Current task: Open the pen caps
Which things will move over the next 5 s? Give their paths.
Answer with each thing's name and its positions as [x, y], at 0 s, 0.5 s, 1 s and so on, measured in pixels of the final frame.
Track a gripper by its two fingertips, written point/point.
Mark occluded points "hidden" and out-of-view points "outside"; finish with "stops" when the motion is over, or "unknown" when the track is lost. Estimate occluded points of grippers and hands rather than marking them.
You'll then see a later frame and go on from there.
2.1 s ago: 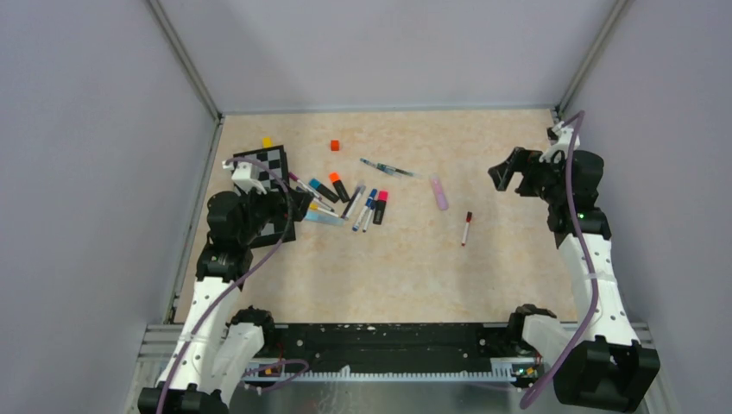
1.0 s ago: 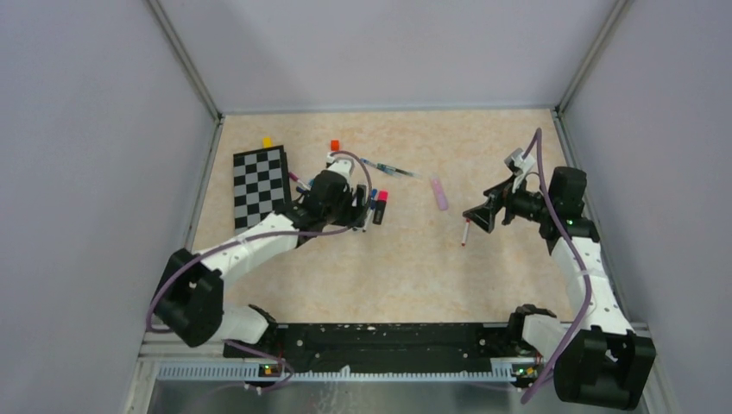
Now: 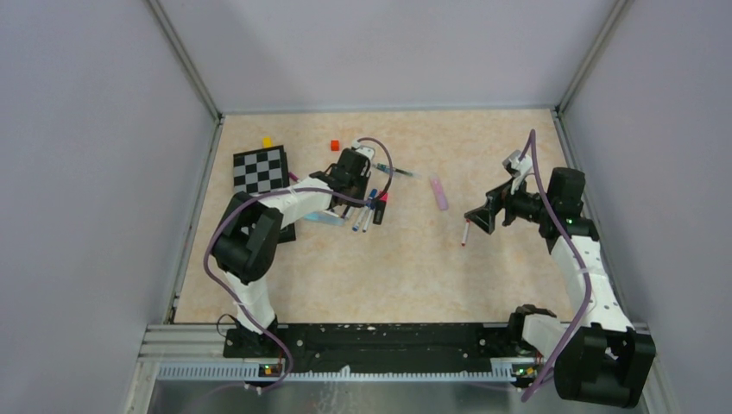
black highlighter with pink tip: [380, 209] [380, 209] [380, 209] [380, 209] [382, 209] [396, 210] stops
white marker with grey ends: [356, 201] [356, 201] [356, 201] [356, 201] [359, 203] [377, 213] stops
robot's left gripper: [355, 199]/[360, 200] [355, 201]/[360, 203] [355, 204]/[360, 206] [358, 206]/[358, 206] [364, 192]/[364, 192] [373, 201]/[373, 201] [378, 212]/[394, 211] [384, 206]/[398, 202] [386, 207]/[400, 203] stops
robot's right gripper: [466, 213]/[485, 194] [466, 213]/[485, 194] [466, 213]/[485, 194] [466, 214]/[485, 195] [464, 216]/[483, 196] [456, 225]/[471, 204] stops

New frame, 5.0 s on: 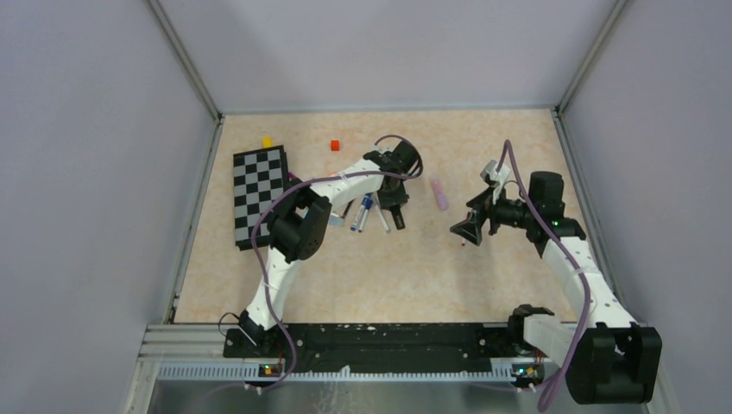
black highlighter with pink tip: [396, 214] [397, 216] [405, 222] [412, 226] [416, 227] [417, 228] [423, 231] [424, 239] [423, 240] [414, 231] [411, 232]
pink highlighter cap: hidden hidden hidden hidden [413, 213] [410, 213] [413, 218] [414, 227] [412, 229] [404, 221] [381, 196]
robot's left gripper: [391, 209]/[399, 207] [393, 209]/[400, 208] [402, 212]/[408, 210] [410, 218]/[416, 215] [416, 219]/[422, 216] [394, 212]/[414, 207] [385, 210]/[401, 223] [410, 221]/[416, 232] [419, 225]/[419, 225] [402, 208]/[403, 208] [365, 158]/[367, 159]
robot's right gripper: [451, 227]/[466, 205] [441, 233]/[453, 211] [429, 233]/[444, 220] [419, 231]/[433, 228] [413, 230]/[420, 230] [412, 224]/[413, 224] [420, 237]/[420, 236] [420, 245]/[419, 244] [419, 247]/[418, 246] [410, 234]/[409, 233] [409, 246]/[409, 245]

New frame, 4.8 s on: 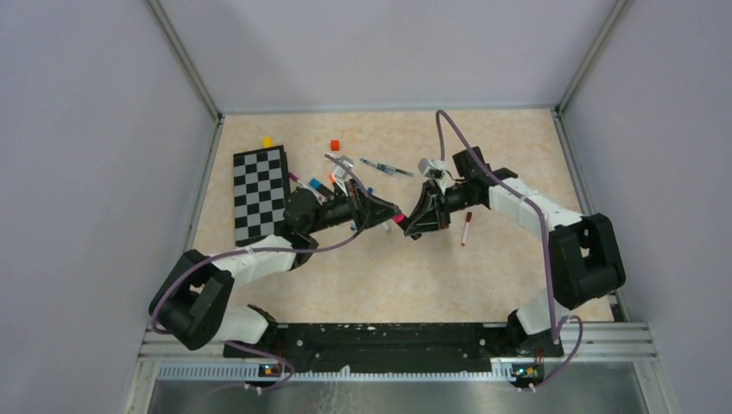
black highlighter with pink tip: [408, 226] [416, 243] [451, 215] [487, 198] [488, 206] [483, 209] stops
pink highlighter cap: [398, 216] [347, 155] [344, 194] [335, 244] [329, 257] stops
robot's left gripper: [398, 205]/[398, 205] [324, 124]/[325, 125] [351, 201]/[352, 201] [335, 240]/[337, 240] [330, 252]/[332, 252] [322, 253]/[335, 250] [311, 228]/[337, 226] [316, 228]/[341, 225] [319, 228]/[343, 225] [323, 228]/[346, 225] [326, 231]/[349, 229]
robot's right gripper: [406, 233]/[405, 232] [414, 255]/[414, 254] [460, 207]/[461, 207] [486, 203]/[487, 203] [485, 211]/[488, 211] [481, 210]/[491, 210] [475, 204]/[485, 201] [462, 212]/[472, 209] [465, 216]/[472, 214] [445, 224]/[448, 223] [446, 239]/[452, 232]

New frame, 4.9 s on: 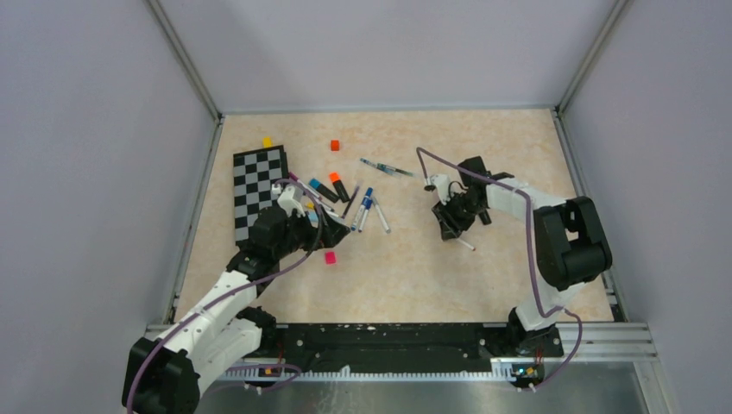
white marker with red tip: [460, 240] [460, 239] [453, 243] [436, 249] [427, 250] [426, 247] [425, 246] [424, 243] [424, 241] [420, 239] [407, 232]
small red marker cap: hidden [446, 231] [439, 236] [423, 240] [414, 241] hidden hidden hidden hidden hidden hidden
robot's left gripper: [326, 231]/[348, 229] [330, 231]/[352, 229] [347, 239]/[361, 237] [375, 252]/[388, 247] [400, 235]/[411, 228] [413, 238]/[420, 234] [420, 236]/[420, 236] [423, 230]/[423, 230] [418, 228]/[422, 226] [416, 225]/[416, 225] [385, 212]/[385, 212]
robot's right gripper: [443, 238]/[449, 231] [457, 240]/[460, 234] [454, 240]/[454, 240] [430, 249]/[430, 249] [424, 250]/[424, 250] [423, 246]/[423, 246] [422, 244]/[423, 244] [420, 245]/[421, 244] [419, 245]/[420, 244] [418, 245]/[418, 244] [395, 229]/[395, 229]

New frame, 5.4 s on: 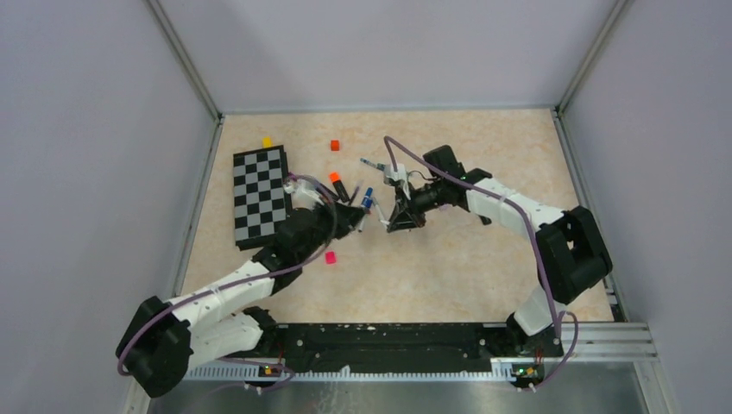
white marker with red tip: [396, 226] [443, 236] [488, 209] [503, 212] [498, 218] stops
robot's left gripper: [364, 208]/[364, 208] [312, 188]/[312, 188] [344, 231]/[344, 231] [348, 254]/[348, 254] [346, 255]/[349, 255] [341, 252]/[348, 252] [333, 221]/[357, 220] [364, 207]/[386, 202] [370, 221]/[385, 218] [378, 218]/[386, 216] [381, 217]/[382, 217]
robot's right gripper: [389, 229]/[389, 228] [422, 250]/[422, 249] [494, 202]/[495, 202] [498, 214]/[501, 213] [494, 214]/[499, 213] [489, 206]/[494, 204] [472, 210]/[480, 201] stops

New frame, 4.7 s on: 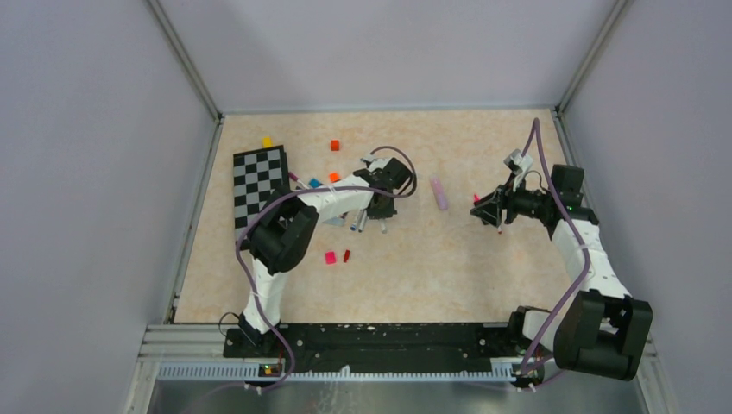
white marker with grey ends: [381, 215] [384, 215] [397, 208] [416, 202] [426, 202] [424, 202] [421, 215] [420, 223] [421, 226] [424, 231] [427, 237]
grey marker cap: hidden hidden [399, 190] [417, 184] [425, 185] [420, 185] [416, 199] [414, 207] [406, 199] [390, 182] [374, 166]
robot's left gripper: [380, 217]/[383, 217] [383, 219]/[384, 219] [398, 212]/[398, 212] [417, 207]/[418, 207] [427, 208]/[428, 208] [409, 208]/[430, 213] [407, 201]/[424, 209] [420, 200]/[424, 201] [426, 205]/[426, 205] [424, 203]/[424, 203] [365, 107]/[365, 107]
robot's right gripper: [472, 210]/[480, 201] [461, 214]/[468, 205] [439, 222]/[445, 213] [417, 227]/[423, 221] [417, 223]/[419, 222] [417, 222]/[418, 222] [416, 240]/[416, 239] [416, 244]/[416, 243] [416, 242]/[415, 231] [415, 231]/[415, 230] [412, 244]/[412, 244]

